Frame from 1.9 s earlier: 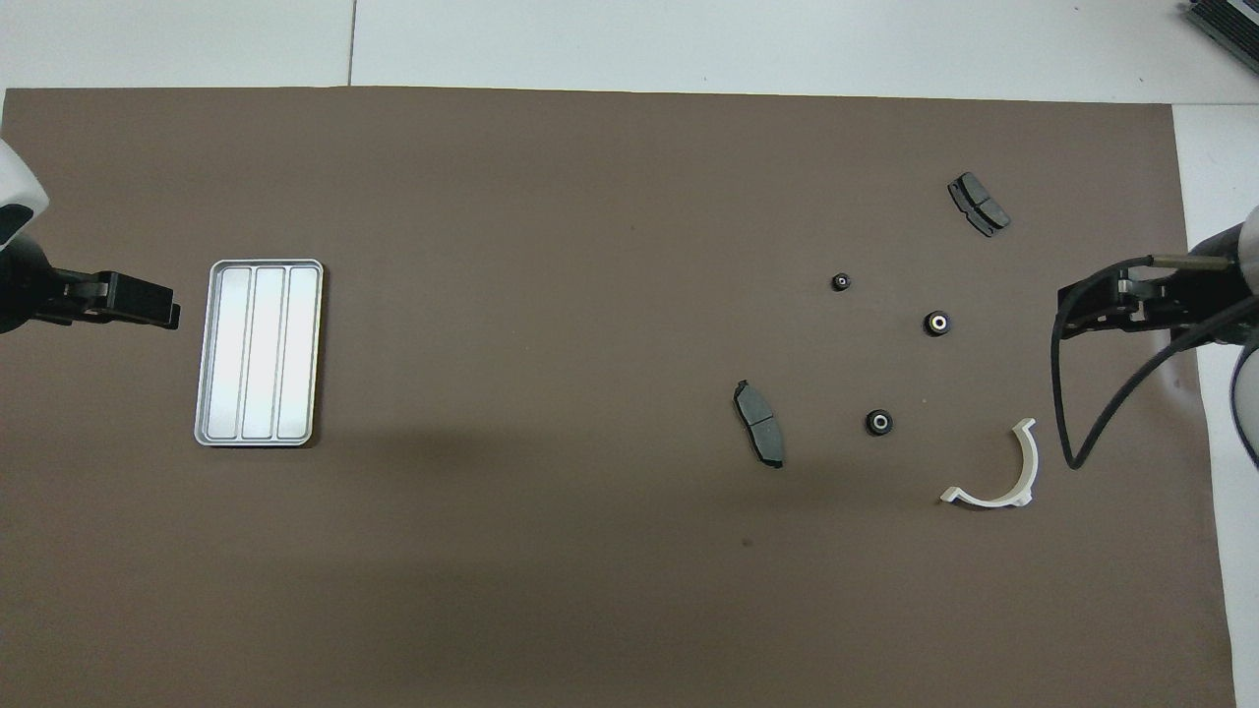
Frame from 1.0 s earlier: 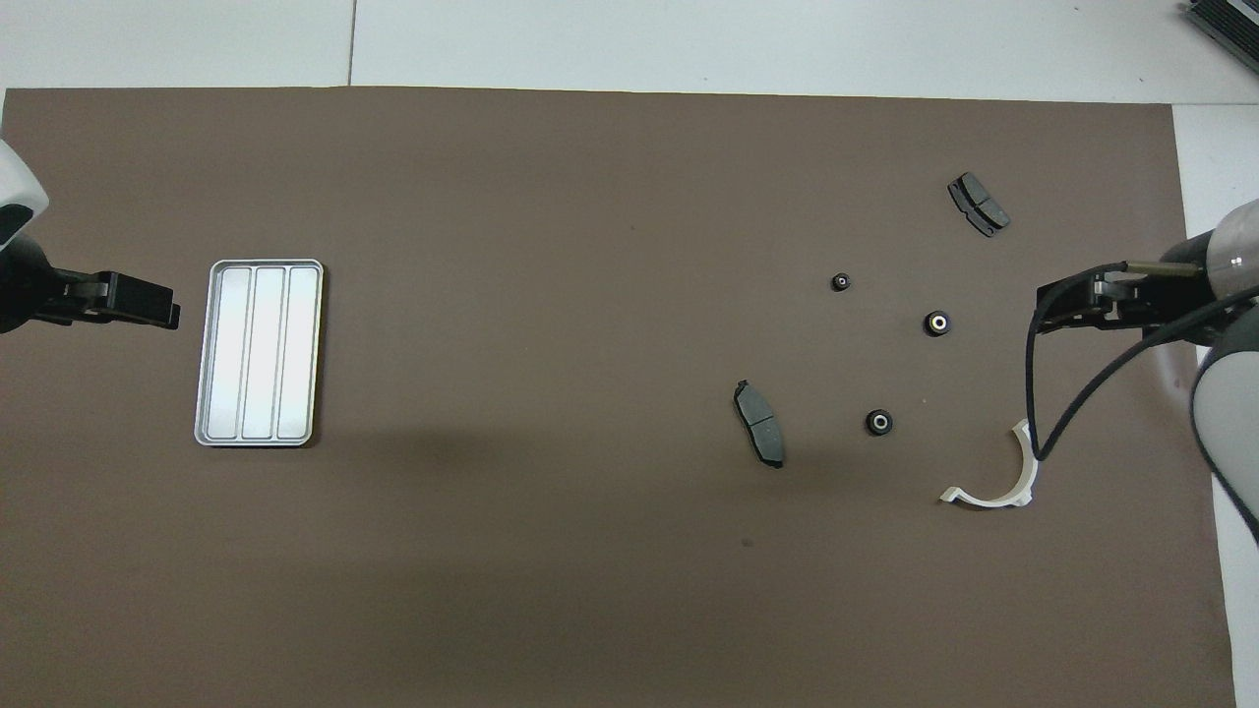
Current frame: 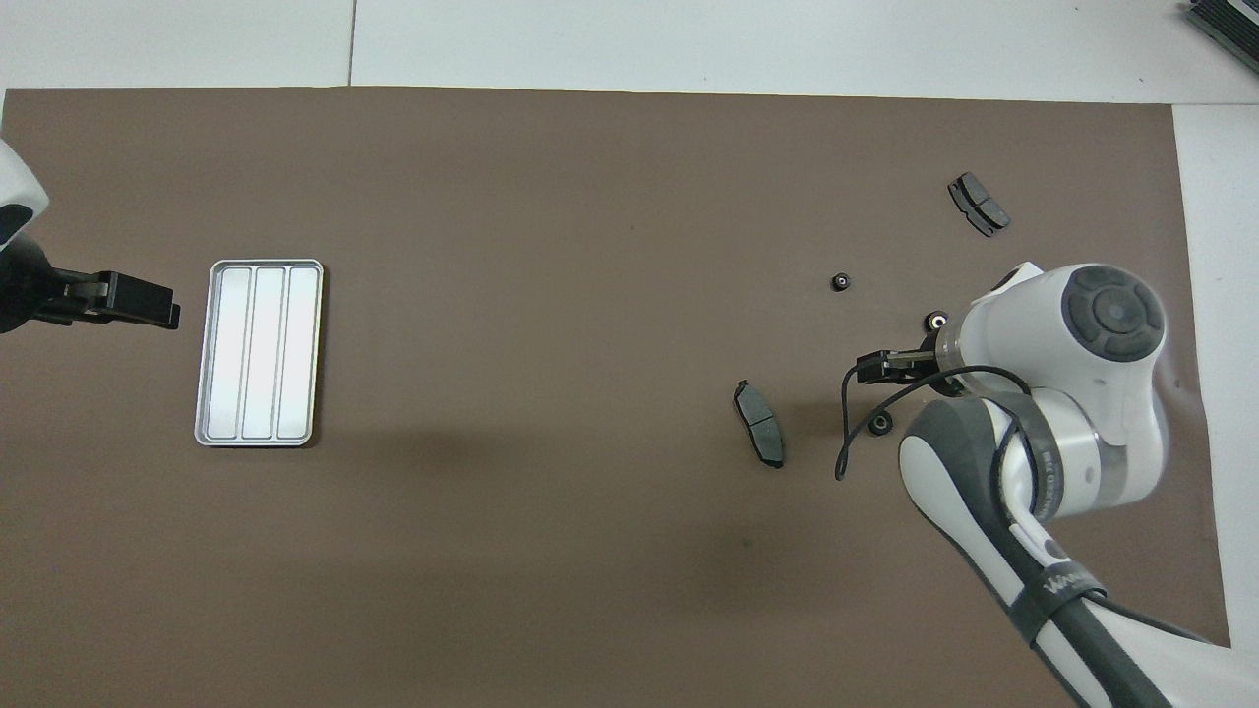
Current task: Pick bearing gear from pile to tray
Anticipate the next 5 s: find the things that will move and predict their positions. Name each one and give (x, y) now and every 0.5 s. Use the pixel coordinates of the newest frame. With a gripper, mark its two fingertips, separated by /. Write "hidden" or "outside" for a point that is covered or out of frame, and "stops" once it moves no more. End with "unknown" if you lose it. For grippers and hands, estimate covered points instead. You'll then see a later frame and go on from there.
black bearing gear: (879, 423) (879, 423) (879, 423) (879, 423) (879, 423) (878, 403) (868, 382) hidden hidden hidden (584, 370)
robot's right gripper: (945, 372)/(872, 372) (931, 390)/(862, 390) (921, 405)/(853, 406) (918, 410)/(851, 412) (912, 411)/(858, 413) (895, 410)/(871, 411) (857, 361)/(831, 360) (724, 348)/(696, 346) (627, 338)/(602, 335) (604, 357)/(579, 355) (628, 353)/(568, 346)

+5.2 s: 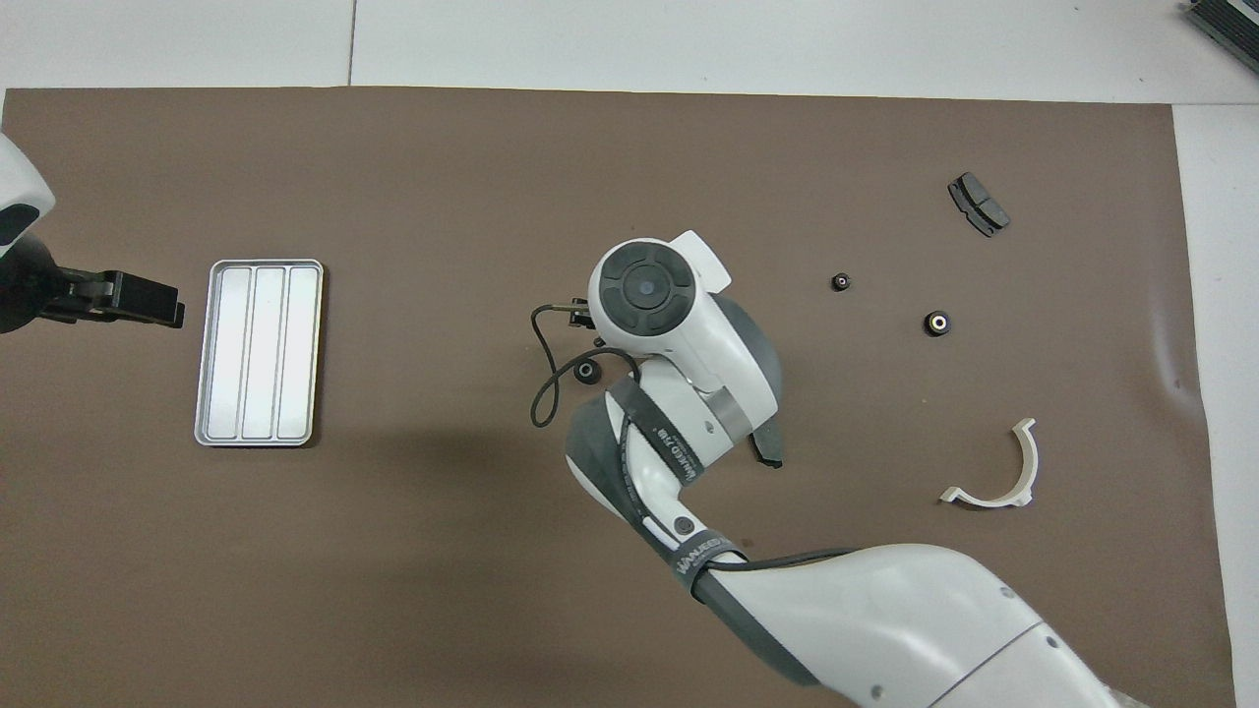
black bearing gear: (936, 323) hidden (936, 323) (936, 323) (936, 323) (936, 323) (936, 323) (936, 323) (932, 314) (900, 301) (812, 308)
robot's left gripper: (166, 312)/(63, 309) (203, 293)/(102, 289) (411, 289)/(326, 296) (528, 319)/(454, 323) (559, 324)/(487, 331) (596, 336)/(524, 342) (609, 341)/(540, 345) (614, 352)/(547, 354) (608, 362)/(558, 364) (599, 366)/(564, 367) (594, 369)/(569, 369)
robot's right gripper: (667, 330)/(598, 321) (832, 314)/(758, 311) (958, 314)/(887, 319) (965, 318)/(899, 324) (969, 320)/(903, 325) (961, 313)/(915, 316) (958, 311)/(916, 314) (951, 309)/(928, 311) (948, 303)/(924, 304) (900, 283)/(876, 283) (811, 296)/(786, 293)

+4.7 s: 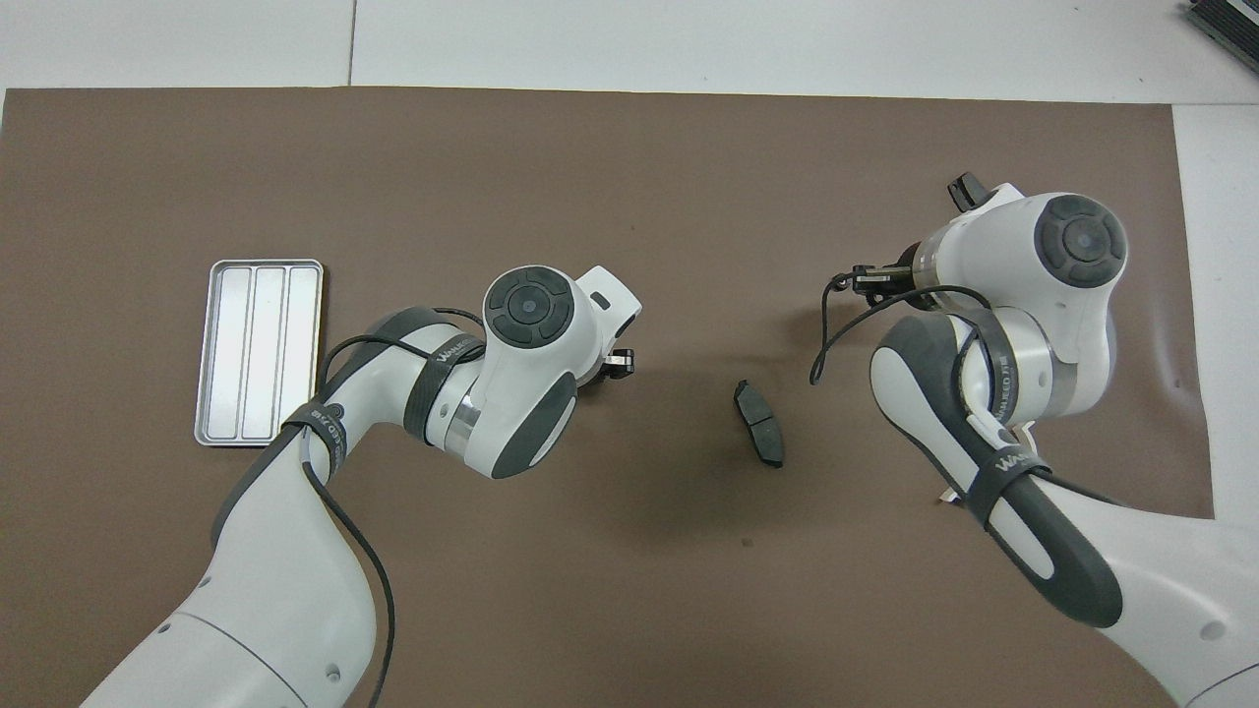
black bearing gear: (584, 370) (584, 370) (572, 365) (477, 337) (352, 324) (273, 327) (258, 332) (268, 335) (276, 332) (277, 328) hidden
black bearing gear: (877, 297) (760, 317) (737, 320) (661, 344) hidden hidden (584, 378) stops
robot's left gripper: (595, 368)/(567, 369) (594, 369)/(569, 369) (575, 359)/(549, 360) (478, 328)/(452, 328) (357, 316)/(330, 313) (258, 324)/(233, 317) (254, 330)/(231, 323) (272, 332)/(248, 326) (285, 328)/(240, 316) (326, 310)/(280, 300) (439, 319)/(394, 318)
robot's right gripper: (861, 290)/(836, 288) (778, 304)/(753, 300) (739, 316)/(715, 312) (667, 325)/(643, 320) (595, 358)/(571, 356) (622, 360)/(568, 356) (729, 288)/(664, 280) (839, 259)/(775, 256) (879, 265)/(822, 267) (869, 272)/(827, 273) (861, 276)/(827, 277)

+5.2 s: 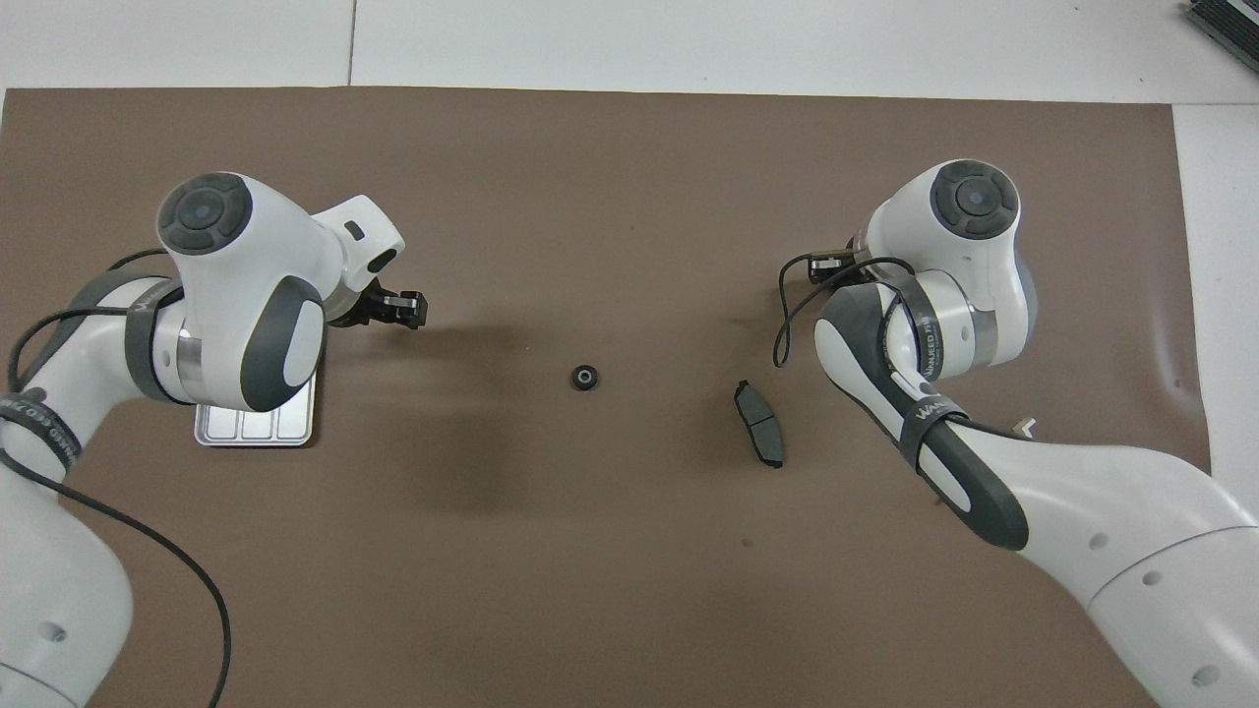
black bearing gear: (584, 378) hidden hidden hidden hidden hidden hidden hidden hidden (472, 331) (384, 328)
small black gear: (840, 281) (840, 278) (842, 271) (855, 260) (852, 261) (852, 267) (845, 269) (810, 276) (759, 289) hidden hidden
robot's left gripper: (493, 323)/(451, 326) (587, 332)/(546, 338) (618, 362)/(575, 366) (605, 366)/(566, 370) (600, 365)/(562, 368) (600, 366)/(562, 370) (598, 367)/(563, 370) (591, 366)/(567, 368) (566, 344)/(541, 348) (458, 318)/(431, 319) (310, 329)/(284, 325)
robot's right gripper: (860, 276)/(827, 276) (850, 276)/(834, 276) (858, 263)/(841, 263) (873, 256)/(856, 256) (867, 260)/(850, 260) (867, 266)/(850, 265) (863, 267)/(846, 266) (839, 271)/(821, 270) (771, 287)/(753, 285) (674, 324)/(656, 321) (602, 364)/(585, 361)

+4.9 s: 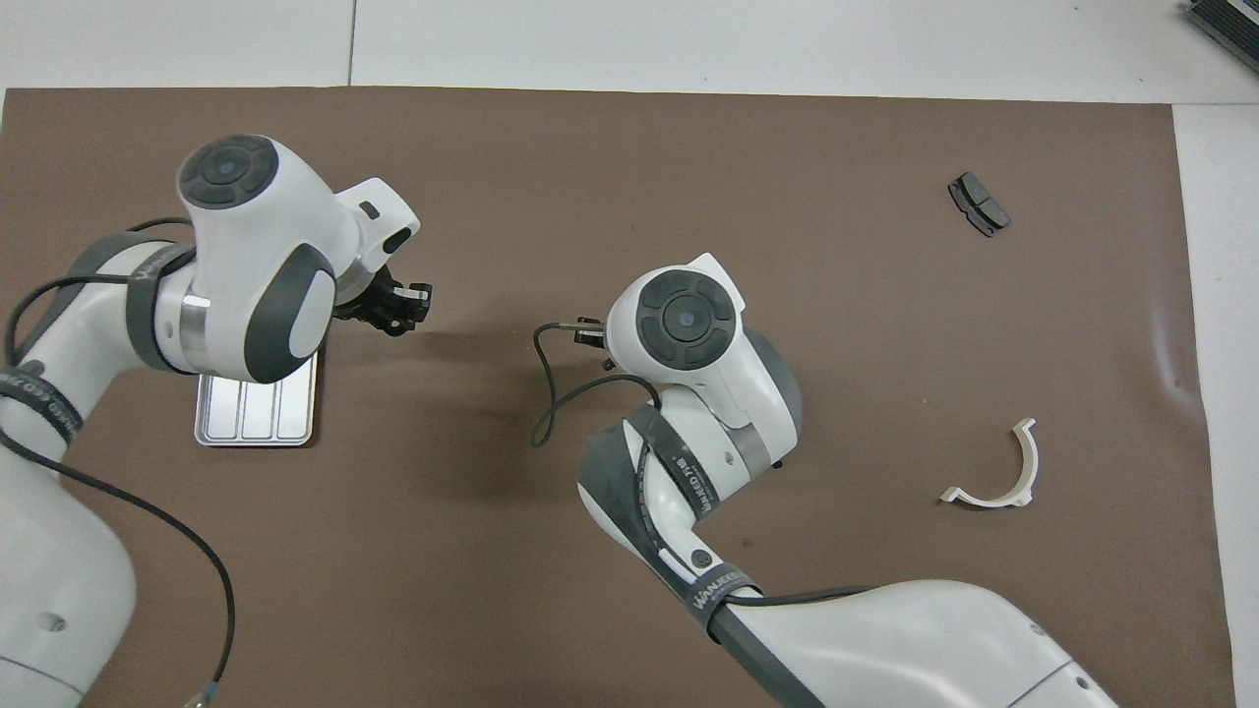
black bearing gear: (399, 324) (274, 352) (258, 391) stops
robot's left gripper: (323, 325)/(297, 321) (249, 366)/(226, 358) (250, 381)/(218, 370) (252, 366)/(219, 354) (351, 349)/(312, 343) (507, 345)/(467, 350) (582, 352)/(542, 359) (589, 336)/(551, 343) (599, 345)/(562, 351) (605, 364)/(570, 369) (606, 373)/(577, 376)
robot's right gripper: (604, 361)/(587, 359) (616, 365)/(575, 359) (724, 302)/(652, 284) (885, 266)/(806, 248) (1038, 260)/(951, 233) (1159, 288)/(1060, 261) (1193, 329)/(1087, 306) (1184, 330)/(1077, 315) stops

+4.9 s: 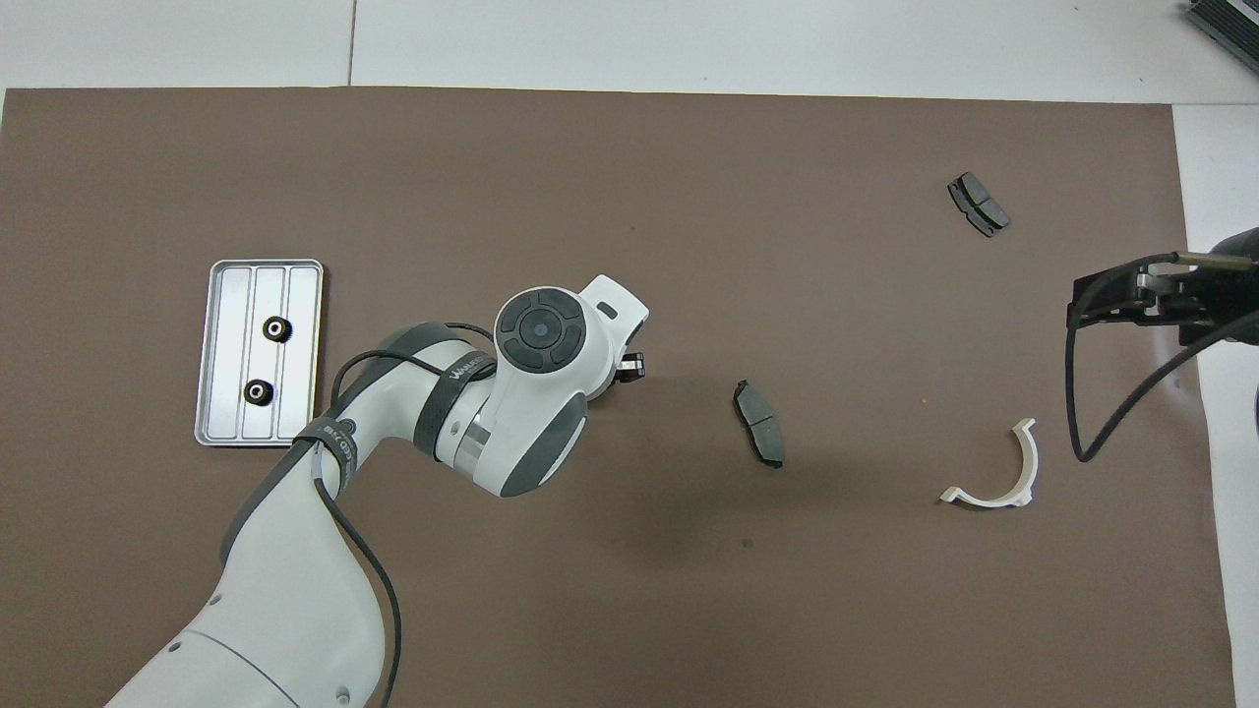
small black gear: hidden hidden hidden hidden hidden (315, 303) (237, 335) (224, 355) stops
robot's left gripper: (607, 372)/(577, 375) (600, 374)/(579, 377) (597, 375)/(580, 377) (590, 360)/(573, 363) (513, 320)/(496, 323) (315, 298)/(296, 297) (210, 334)/(193, 330) (217, 357)/(197, 353) (218, 330)/(165, 319) (171, 289)/(87, 269) (117, 320)/(17, 297)

